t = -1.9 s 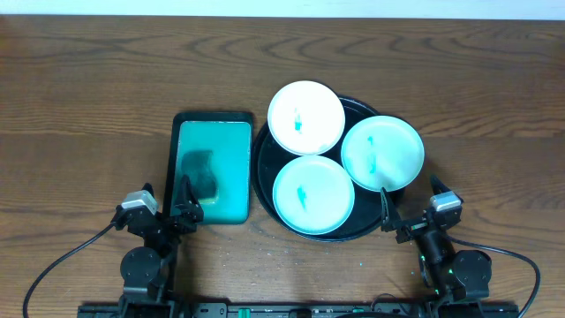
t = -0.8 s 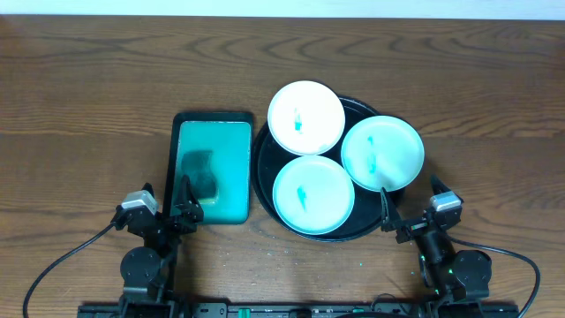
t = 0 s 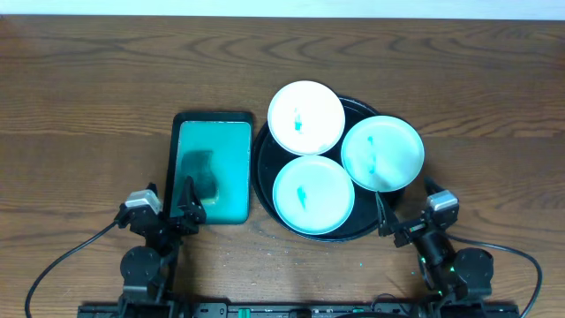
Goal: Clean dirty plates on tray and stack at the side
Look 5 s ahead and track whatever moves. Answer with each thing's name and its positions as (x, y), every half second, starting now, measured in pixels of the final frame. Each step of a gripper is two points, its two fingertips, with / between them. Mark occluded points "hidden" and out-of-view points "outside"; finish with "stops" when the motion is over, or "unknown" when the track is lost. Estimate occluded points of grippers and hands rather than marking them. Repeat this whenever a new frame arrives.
green and yellow sponge: (202, 188) (202, 188) (202, 188) (202, 188) (202, 188) (202, 188) (204, 183) (227, 179) (275, 190) (305, 198) (297, 199)
left gripper: (152, 184)/(189, 177) (177, 177)/(205, 170) (178, 177)/(207, 170) (180, 178)/(209, 170) (181, 178)/(211, 170) (185, 183)/(210, 176) (191, 182)/(213, 176) (215, 179)/(235, 173) (263, 189)/(281, 182) (294, 196)/(312, 189) (288, 195)/(307, 189)
right gripper: (378, 193)/(426, 178) (379, 169)/(415, 159) (366, 175)/(393, 170) (354, 182)/(371, 181) (342, 189)/(350, 193) stops

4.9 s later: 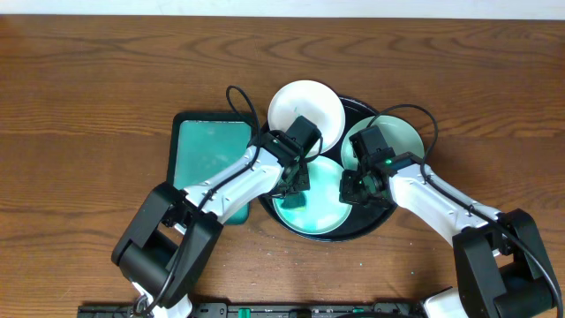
mint green plate: (313, 195) (313, 195) (313, 195) (312, 193) (308, 190) (308, 190) (309, 191) (309, 191) (308, 188) (283, 165) (226, 127)
green and yellow sponge: (294, 198) (311, 202) (314, 205) (296, 201) (291, 193) (318, 207) (291, 197) (234, 180) (201, 187) stops
left gripper: (285, 194)/(304, 188) (300, 198)/(318, 191) (302, 199)/(320, 193) (286, 196)/(305, 190) (283, 189)/(301, 184) (309, 202)/(327, 196) (282, 195)/(301, 189) (224, 180)/(244, 174) (186, 182)/(212, 173) (178, 183)/(209, 172) (168, 190)/(198, 181)
right gripper: (342, 189)/(350, 193) (342, 189)/(350, 193) (342, 189)/(350, 193) (341, 189)/(349, 192) (338, 188)/(346, 192) (338, 188)/(346, 192) (338, 188)/(346, 192) (338, 188)/(346, 191) (337, 183)/(345, 186) (313, 162)/(320, 166) (256, 134)/(262, 138)

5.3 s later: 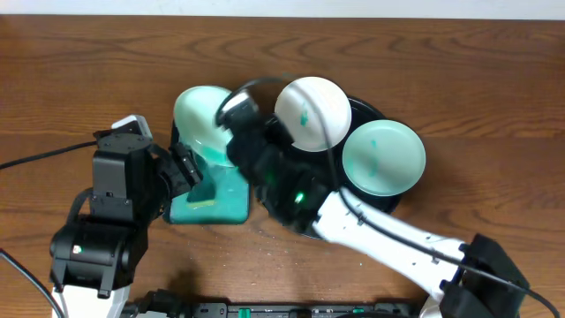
mint green plate: (212, 126) (214, 123) (215, 120) (217, 121) (249, 125) (462, 117) (463, 157) stops
mint green plate: (384, 158) (384, 158) (384, 158) (384, 158) (384, 158) (384, 158) (384, 158) (368, 163) (351, 169) (335, 176) (320, 191)
right gripper: (230, 141)/(237, 143) (228, 139)/(236, 136) (228, 138)/(236, 134) (231, 139)/(239, 135) (290, 118)/(297, 123) (487, 133)/(494, 139) (480, 161)/(486, 168) (442, 164)/(449, 170) (404, 166)/(411, 172) (370, 171)/(377, 175) (352, 180)/(359, 185)

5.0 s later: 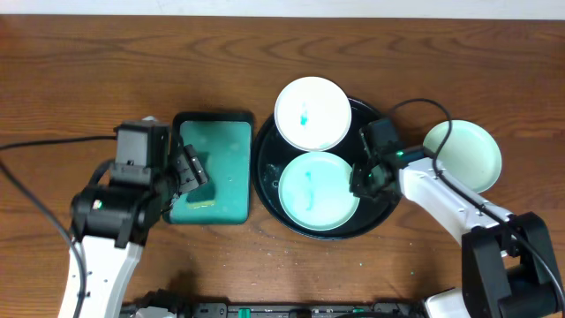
white plate: (313, 114) (313, 114) (313, 114) (313, 114) (314, 113) (317, 112) (319, 111) (319, 111) (319, 111) (321, 111) (326, 111)
green and yellow sponge: (201, 192) (201, 192) (201, 192) (214, 185) (243, 171) (298, 178) (304, 183) (303, 185) (306, 198) (304, 200) (309, 190)
left gripper: (173, 193)/(205, 182) (181, 188)/(215, 176) (187, 185)/(208, 177) (203, 182)/(222, 176) (232, 175)/(251, 167) (286, 180)/(303, 173) (291, 183)/(306, 176) (292, 184)/(309, 178) (297, 195)/(315, 190) (295, 196)/(313, 191) (299, 186)/(318, 182)
right gripper: (351, 181)/(358, 185) (365, 164)/(369, 181) (368, 163)/(370, 184) (362, 167)/(364, 187) (352, 180)/(358, 186) (348, 182)/(355, 186) (346, 182)/(353, 186) stops

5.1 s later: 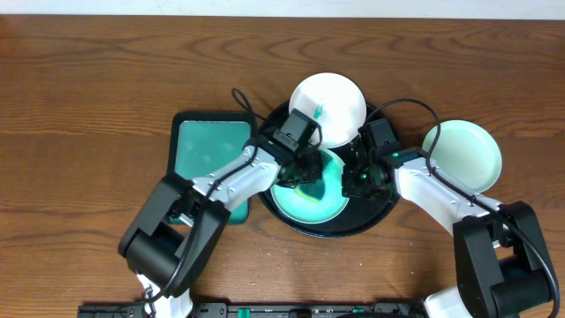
mint green plate: (311, 185) (310, 185) (309, 185) (308, 185) (310, 183) (282, 158) (234, 124) (226, 121) (220, 119) (222, 119) (244, 121)
green and yellow sponge: (310, 187) (316, 195) (294, 190) (242, 176) (199, 174) (192, 186) stops
left gripper: (300, 184)/(319, 179) (304, 192)/(323, 186) (284, 186)/(302, 180) (234, 175)/(254, 167) (189, 171)/(215, 160) (177, 177)/(208, 165) (169, 180)/(200, 169) stops
right gripper: (343, 183)/(350, 187) (342, 183)/(349, 187) (341, 183)/(348, 187) (341, 183)/(348, 187) (341, 179)/(349, 183) (316, 157)/(322, 161) (268, 133)/(274, 136) (249, 135)/(256, 134) (234, 137)/(242, 133) (235, 137)/(243, 133) (274, 125)/(281, 126)

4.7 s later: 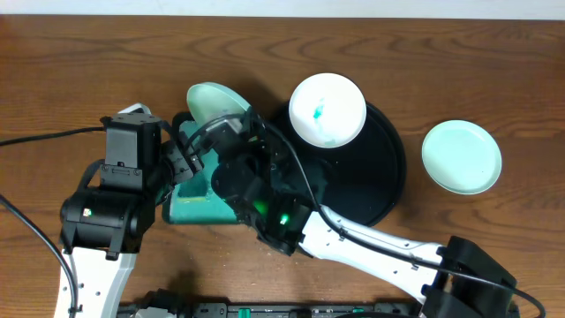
mint green plate: (222, 119) (259, 123) (407, 141) (465, 150) (463, 152) stops
white plate: (328, 110) (328, 110) (328, 110) (328, 110) (328, 110) (331, 119) (337, 143) (340, 162) (328, 166) (322, 170) (322, 171)
right gripper: (236, 137)/(244, 133) (299, 117)/(305, 122) (435, 145)/(442, 150) (452, 147)/(458, 153) (389, 132)/(395, 139) (351, 125)/(357, 134) (350, 131)/(359, 143) (349, 138)/(360, 151) (351, 152)/(359, 161) (351, 161)/(357, 168) (350, 164)/(356, 171)

